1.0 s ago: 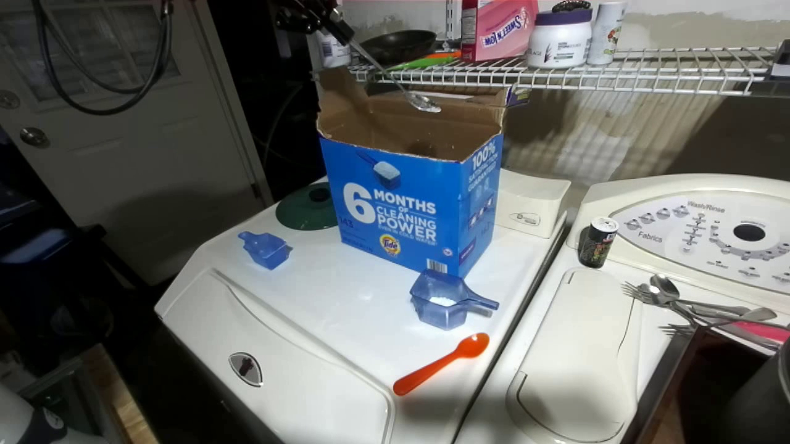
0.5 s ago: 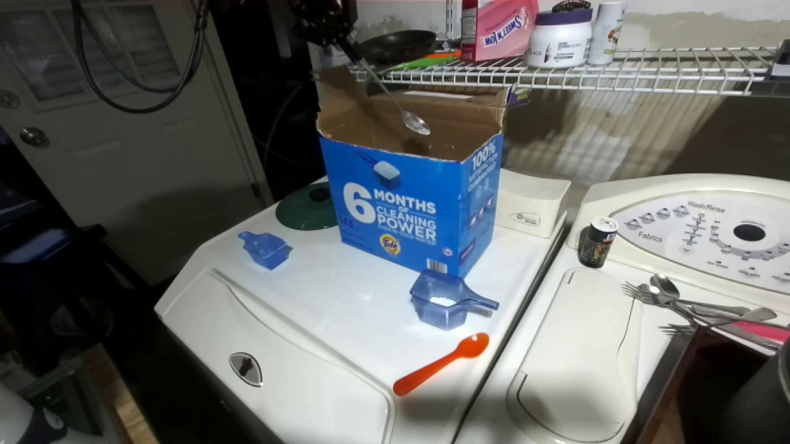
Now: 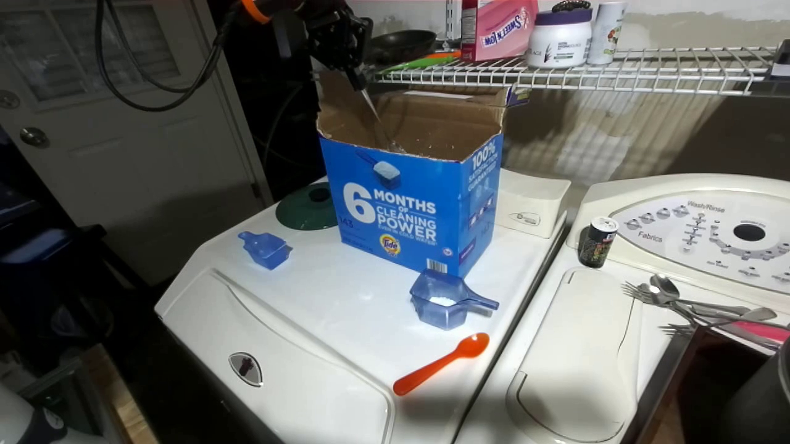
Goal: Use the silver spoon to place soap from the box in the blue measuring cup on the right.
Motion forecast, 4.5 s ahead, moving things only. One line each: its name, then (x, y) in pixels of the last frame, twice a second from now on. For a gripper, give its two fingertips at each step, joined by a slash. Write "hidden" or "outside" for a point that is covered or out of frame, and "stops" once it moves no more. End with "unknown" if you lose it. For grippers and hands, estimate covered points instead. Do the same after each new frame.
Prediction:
silver spoon: (377, 118) (379, 139) (379, 160) hidden hidden hidden hidden hidden hidden hidden
gripper: (363, 87)/(362, 88) (369, 110)/(367, 110) (372, 133)/(371, 133) (380, 148)/(379, 147) (382, 149)/(380, 148) (390, 154)/(377, 151) (407, 139)/(373, 135) (414, 109)/(372, 110) (390, 59)/(346, 67) (347, 14)/(305, 28)

